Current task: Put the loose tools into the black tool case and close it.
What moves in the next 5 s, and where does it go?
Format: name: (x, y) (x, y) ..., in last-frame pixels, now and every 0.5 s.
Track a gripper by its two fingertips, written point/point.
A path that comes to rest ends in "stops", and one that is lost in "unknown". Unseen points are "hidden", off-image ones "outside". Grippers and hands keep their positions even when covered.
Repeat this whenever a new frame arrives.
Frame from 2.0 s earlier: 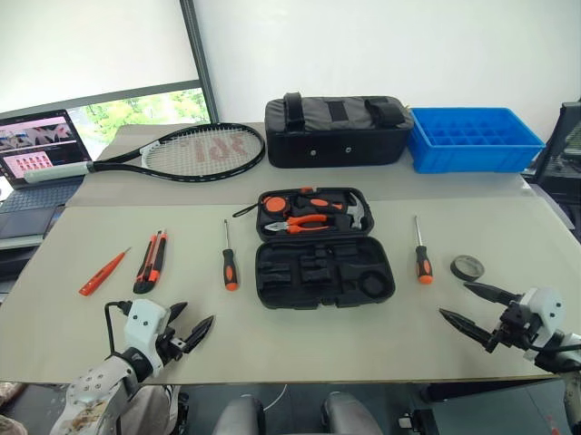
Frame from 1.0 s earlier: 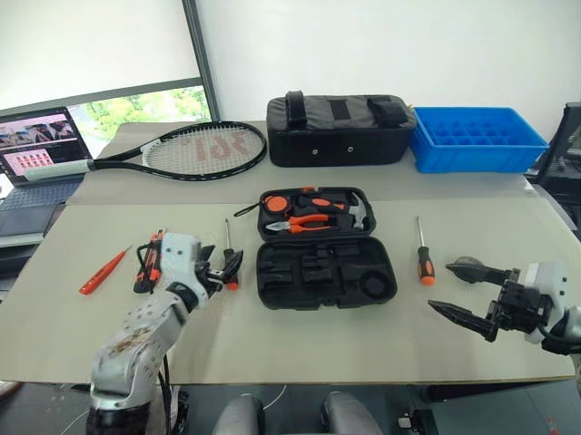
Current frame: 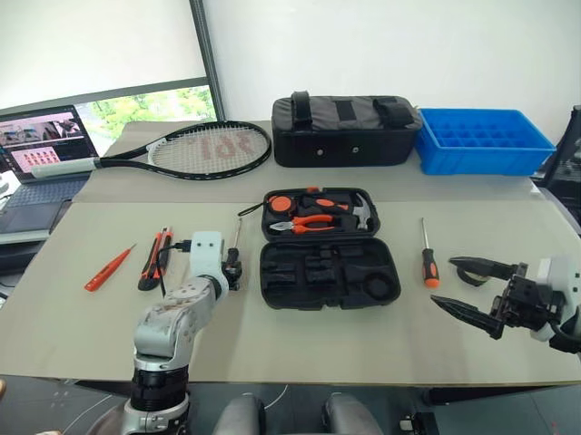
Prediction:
black and orange screwdriver: (233, 256) (226, 247) (303, 220) (316, 245) (310, 247) (313, 250) (310, 251) (308, 252) (300, 251) (308, 251) (302, 250)
black and orange screwdriver: (428, 256) (429, 256) (433, 258) (433, 258) (433, 258) (433, 258) (432, 258) (429, 258) (423, 253) (432, 257) (432, 243)
left gripper: (227, 253)/(236, 249) (222, 245)/(229, 243) (295, 218)/(298, 224) (311, 241)/(313, 247) (309, 244)/(310, 249) (309, 240)/(312, 253) (312, 231)/(315, 248) (317, 240)/(319, 248) (306, 220)/(309, 227) (267, 207)/(271, 249) (269, 231)/(270, 276)
right gripper: (448, 260)/(430, 296) (447, 262)/(431, 299) (468, 266)/(448, 303) (478, 268)/(453, 304) (479, 270)/(453, 304) (480, 270)/(454, 305) (479, 270)/(452, 304) (476, 270)/(449, 302) (460, 236)/(427, 256) (441, 248)/(412, 257) (432, 238)/(424, 245)

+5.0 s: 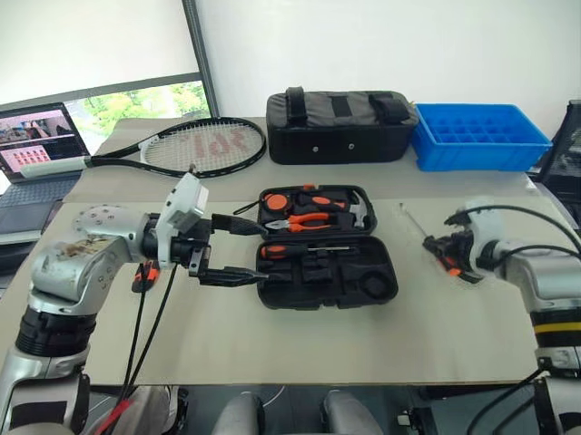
black and orange screwdriver: (432, 243) (341, 256) (341, 258) (342, 260) (342, 261) (340, 260) (340, 260) (341, 260) (342, 260) (347, 262) (347, 262)
red voltage tester pen: hidden (106, 268) hidden hidden (104, 269) (100, 271) (99, 271) (102, 269) (134, 257) (257, 233) (300, 271)
left gripper: (269, 231)/(270, 276) (233, 240)/(240, 285) (233, 241)/(242, 287) (229, 242)/(241, 284) (213, 238)/(233, 272) (157, 242)/(188, 261) (105, 265)/(140, 273) (82, 275)/(115, 279) (128, 258)/(139, 263) (243, 231)/(249, 243) (285, 265)/(286, 276)
right gripper: (432, 238)/(424, 245) (349, 251)/(346, 257) (351, 219)/(346, 241) (347, 218)/(340, 233) (342, 245)/(340, 253) (337, 241)/(333, 256) (336, 229)/(330, 261) (338, 220)/(330, 263) (354, 219)/(345, 262) (397, 233)/(380, 273) (415, 241)/(399, 279)

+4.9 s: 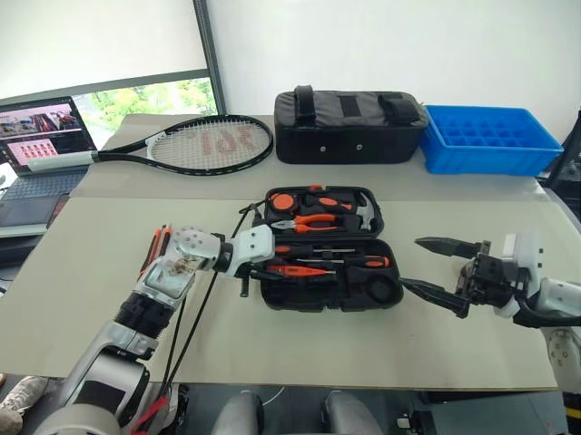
orange and black utility knife: (154, 258) (158, 256) (158, 256) (158, 257) (157, 258) (157, 257) (166, 256) (177, 249) (233, 263) (288, 276) (321, 288)
left gripper: (284, 265)/(285, 276) (287, 265)/(289, 276) (299, 244)/(302, 265) (294, 239)/(297, 249) (240, 215)/(255, 227) (168, 224)/(196, 218) (161, 251)/(182, 250) (174, 243)/(193, 247) (230, 257)/(243, 265) (286, 271)/(292, 284) (327, 271)/(324, 291)
right gripper: (415, 241)/(399, 279) (417, 242)/(400, 280) (416, 242)/(400, 280) (409, 241)/(394, 280) (398, 237)/(384, 278) (383, 231)/(371, 275) (378, 226)/(368, 270) (388, 223)/(376, 267) (412, 239)/(398, 282) (437, 256)/(421, 297) (452, 264)/(434, 305)

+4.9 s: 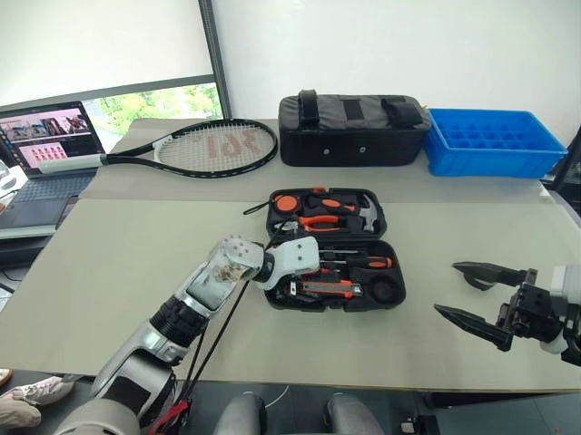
black tape roll: (480, 277) (480, 277) (482, 277) (482, 277) (483, 278) (483, 279) (481, 275) (482, 276) (432, 276) (396, 282) (393, 284)
left gripper: (321, 275)/(320, 297) (348, 259)/(340, 266) (336, 270)/(330, 276) (329, 274)/(325, 279) (324, 278)/(320, 283) (320, 283)/(314, 288) (320, 217)/(321, 252) (317, 237)/(307, 285) (304, 243)/(294, 291) (296, 247)/(287, 295) (294, 247)/(286, 294)
right gripper: (452, 265)/(434, 305) (451, 264)/(433, 304) (451, 260)/(432, 300) (450, 259)/(431, 299) (450, 262)/(431, 302) (454, 264)/(433, 302) (488, 255)/(459, 277) (474, 271)/(463, 279) (429, 274)/(421, 283) (395, 279)/(389, 292) (381, 275)/(380, 304)

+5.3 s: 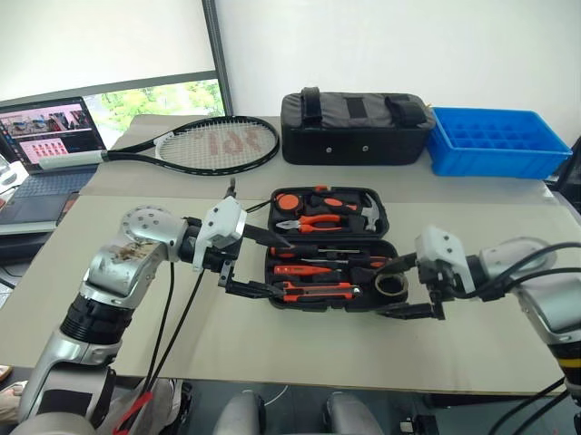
black and orange screwdriver: (311, 251) (310, 251) (312, 250) (312, 250) (311, 251) (308, 251) (308, 249) (300, 243) (296, 242) hidden hidden
black and orange screwdriver: (350, 262) (350, 262) (351, 262) (352, 262) (351, 262) (348, 261) (348, 259) (337, 256) (331, 256) hidden hidden
red voltage tester pen: (306, 270) (304, 270) (306, 270) (306, 270) (304, 271) (301, 271) (301, 268) (291, 261) (285, 258) hidden hidden
orange and black utility knife: (317, 292) (316, 292) (317, 292) (317, 292) (315, 293) (313, 291) (312, 289) (301, 281) (294, 278) hidden hidden
black tape roll: (391, 285) (389, 285) (386, 289) (387, 289) (386, 290) (383, 288) (382, 285) (369, 283) (361, 283) hidden hidden
black tool case: (333, 250) (332, 250) (333, 250) (334, 250) (332, 250) (329, 247) (329, 242) (322, 235) (317, 245) (317, 266) (313, 256)
left gripper: (293, 247)/(286, 294) (290, 246)/(284, 293) (273, 230)/(274, 275) (253, 198)/(270, 210) (263, 202)/(267, 206) (267, 208)/(268, 212) (265, 209)/(267, 214) (257, 206)/(258, 211) (244, 218)/(245, 227) (222, 230)/(226, 247) (259, 200)/(265, 219)
right gripper: (373, 273)/(375, 312) (414, 274)/(411, 284) (401, 278)/(399, 284) (385, 225)/(384, 231) (379, 218)/(379, 223) (377, 214)/(377, 220) (379, 212)/(379, 217) (380, 215)/(379, 220) (392, 232)/(388, 243) (413, 269)/(405, 292) (384, 274)/(375, 294)

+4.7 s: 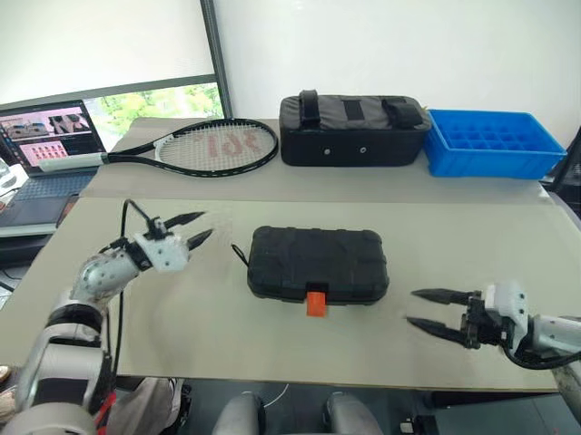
black tool case: (318, 266) (310, 249) (322, 236) (322, 236) (322, 236) (321, 236) (320, 234) (317, 233) stops
left gripper: (206, 212)/(214, 228) (295, 192)/(300, 212) (305, 230)/(310, 246) (309, 231)/(314, 247) (310, 232)/(315, 248) stops
right gripper: (410, 293)/(405, 317) (366, 261)/(356, 279) (379, 235)/(363, 247) (366, 249)/(350, 262) (357, 259)/(340, 271) (355, 259)/(341, 270) (351, 254)/(337, 264) (346, 248)/(331, 257) (349, 247)/(342, 254) (348, 251)/(346, 256) (342, 250)/(340, 255)

